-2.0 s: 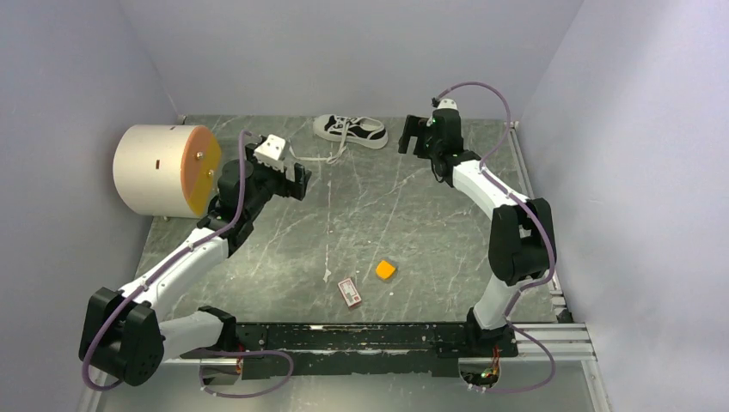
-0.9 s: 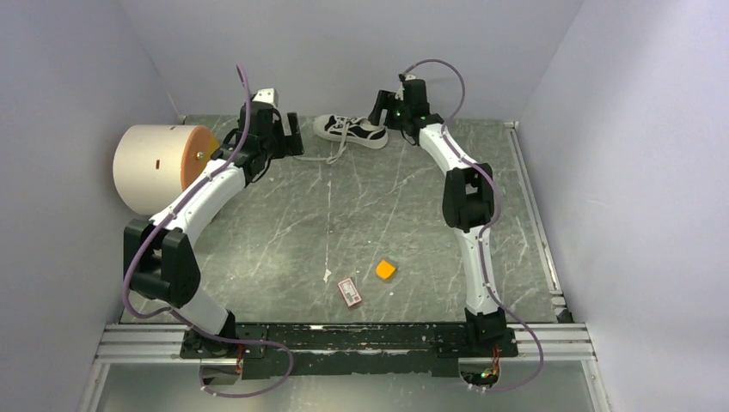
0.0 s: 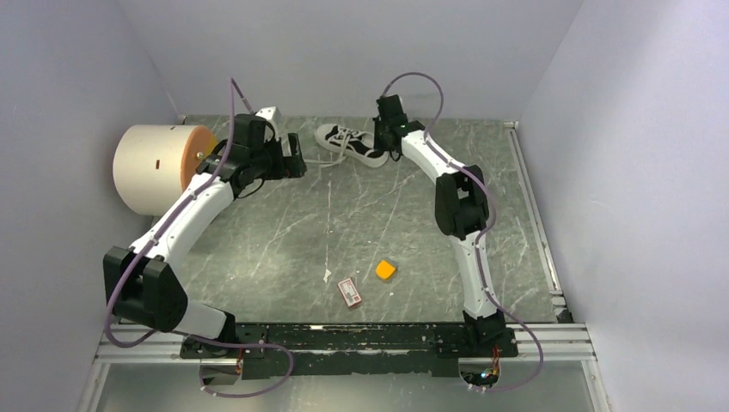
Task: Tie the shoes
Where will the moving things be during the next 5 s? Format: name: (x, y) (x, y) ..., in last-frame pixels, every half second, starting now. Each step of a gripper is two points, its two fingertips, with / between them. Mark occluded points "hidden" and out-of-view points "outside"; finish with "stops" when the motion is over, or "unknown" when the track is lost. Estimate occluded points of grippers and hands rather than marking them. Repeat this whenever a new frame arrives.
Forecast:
black sneaker with white laces: (351, 145) (334, 203) (330, 215) (330, 215) (326, 212) (288, 220) (345, 221) (360, 221) stops
robot's left gripper: (275, 170)/(305, 167) (281, 195)/(310, 193) (285, 207)/(312, 205) (286, 211)/(313, 205) (279, 201)/(308, 196) (236, 180)/(272, 176) (251, 196)/(284, 194) (277, 219)/(306, 217) (288, 230)/(308, 227) (299, 227)/(299, 227) (305, 178)/(305, 178)
robot's right gripper: (378, 148)/(378, 148) (358, 217)/(361, 218) (358, 210)/(389, 204) (349, 222)/(362, 214) (350, 213)/(350, 213) (317, 223)/(317, 223) (376, 234)/(376, 234) (367, 231)/(388, 227) (372, 232)/(394, 228) (370, 227)/(392, 222) (345, 203)/(364, 197)

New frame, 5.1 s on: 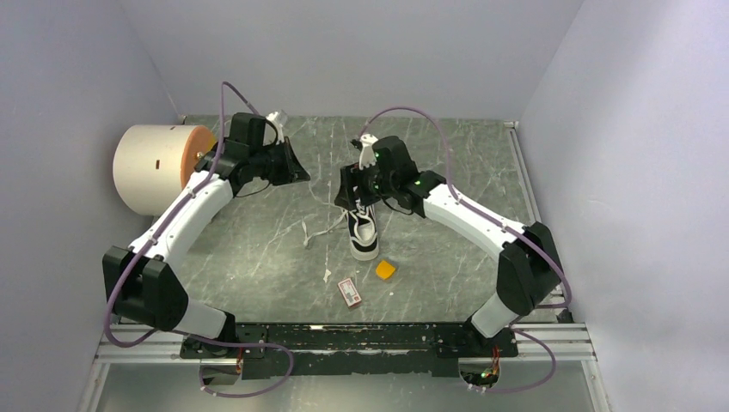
robot's left gripper: (309, 177)/(309, 177) (309, 185)/(309, 185) (302, 214)/(302, 214) (298, 239)/(298, 239) (303, 217)/(303, 217) (304, 213)/(304, 213) (307, 208)/(307, 208) (323, 193)/(323, 193) (352, 196)/(352, 196) (345, 202)/(345, 202) (343, 205)/(343, 205)
robot's right gripper: (336, 201)/(354, 194) (333, 194)/(346, 188) (322, 210)/(332, 203) (312, 239)/(319, 230) (326, 206)/(338, 200) (347, 205)/(356, 198) (354, 207)/(357, 205) (358, 203)/(358, 203) (362, 203)/(363, 203) (367, 204)/(374, 197) (363, 209)/(366, 201)

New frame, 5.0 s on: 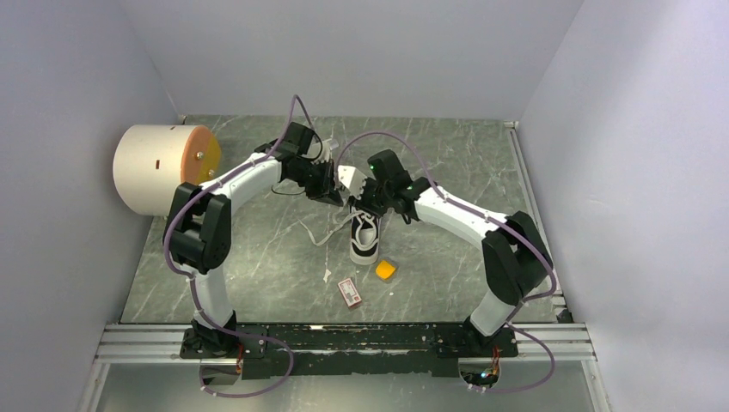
robot's left gripper: (343, 205)/(343, 205) (336, 201)/(337, 201) (355, 186)/(355, 186) (361, 213)/(361, 213) (370, 216)/(370, 216) (370, 218)/(370, 218) (370, 219)/(370, 219) (371, 217)/(371, 217) (369, 212)/(370, 212) (318, 215)/(333, 217) (342, 226)/(350, 231)
robot's right gripper: (362, 209)/(365, 200) (358, 212)/(359, 207) (359, 201)/(359, 201) (361, 196)/(361, 196) (364, 200)/(364, 200) (371, 192)/(386, 186) (373, 223)/(379, 225) (364, 221)/(369, 221) (367, 217)/(367, 217) (375, 216)/(375, 216) (375, 216)/(375, 216)

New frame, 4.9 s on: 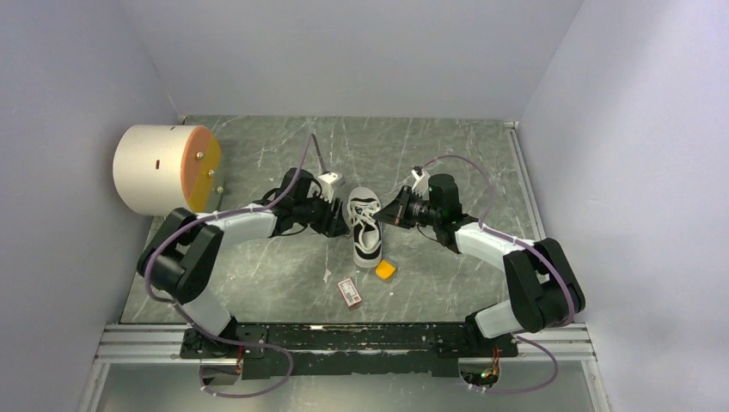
robot's left gripper: (340, 225)/(349, 231) (353, 227)/(356, 229) (350, 228)/(355, 231) (350, 232)/(350, 232) (326, 226)/(326, 226) (298, 226)/(299, 226) (283, 236)/(284, 236) (279, 214)/(307, 222) (324, 216)/(338, 232) (343, 216)/(352, 231) (345, 226)/(345, 226)
robot's right gripper: (375, 216)/(375, 216) (377, 215)/(377, 215) (393, 221)/(393, 221) (401, 212)/(401, 212) (414, 200)/(414, 200) (443, 216)/(443, 216) (440, 218)/(440, 218) (434, 218)/(434, 218) (431, 217)/(431, 217) (430, 220)/(430, 220) (431, 226)/(431, 226)

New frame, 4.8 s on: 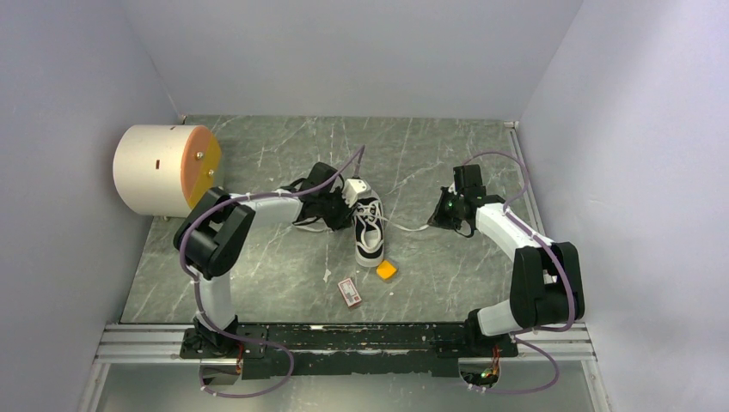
robot's left gripper: (349, 223)/(351, 226) (342, 221)/(343, 221) (342, 222)/(342, 222) (343, 215)/(343, 215) (346, 206)/(347, 206) (350, 224)/(350, 224) (355, 227)/(355, 227) (357, 221)/(357, 222) (352, 216)/(352, 216) stops
robot's right gripper: (430, 222)/(430, 222) (428, 230)/(446, 241) (446, 222)/(461, 233) (446, 208)/(446, 208) (366, 146)/(366, 146) (300, 209)/(300, 209) (309, 223)/(321, 226) (374, 179)/(387, 183) (350, 246)/(367, 240) (309, 253)/(331, 249) (307, 248)/(323, 245)

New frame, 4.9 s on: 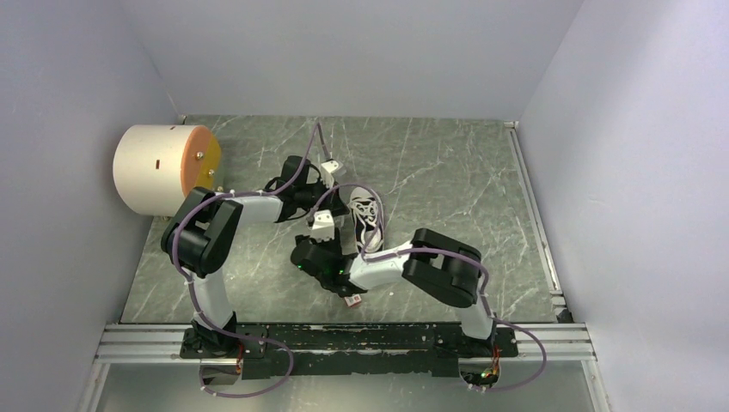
robot's left gripper: (349, 212)/(349, 212) (349, 214)/(349, 214) (351, 210)/(351, 210) (354, 207)/(354, 207) (355, 211)/(355, 211) (355, 211)/(355, 211) (356, 211)/(356, 211) (355, 213)/(355, 213) (356, 212)/(356, 212) (355, 214)/(355, 214) (353, 228)/(353, 228)
robot's right gripper: (304, 250)/(325, 245) (322, 253)/(322, 253) (335, 241)/(335, 241) (397, 242)/(397, 242) (440, 241)/(440, 241) (431, 232)/(456, 239) (388, 221)/(406, 204) (385, 218)/(390, 209) (382, 226)/(386, 216) (380, 222)/(380, 222) (377, 230)/(377, 230)

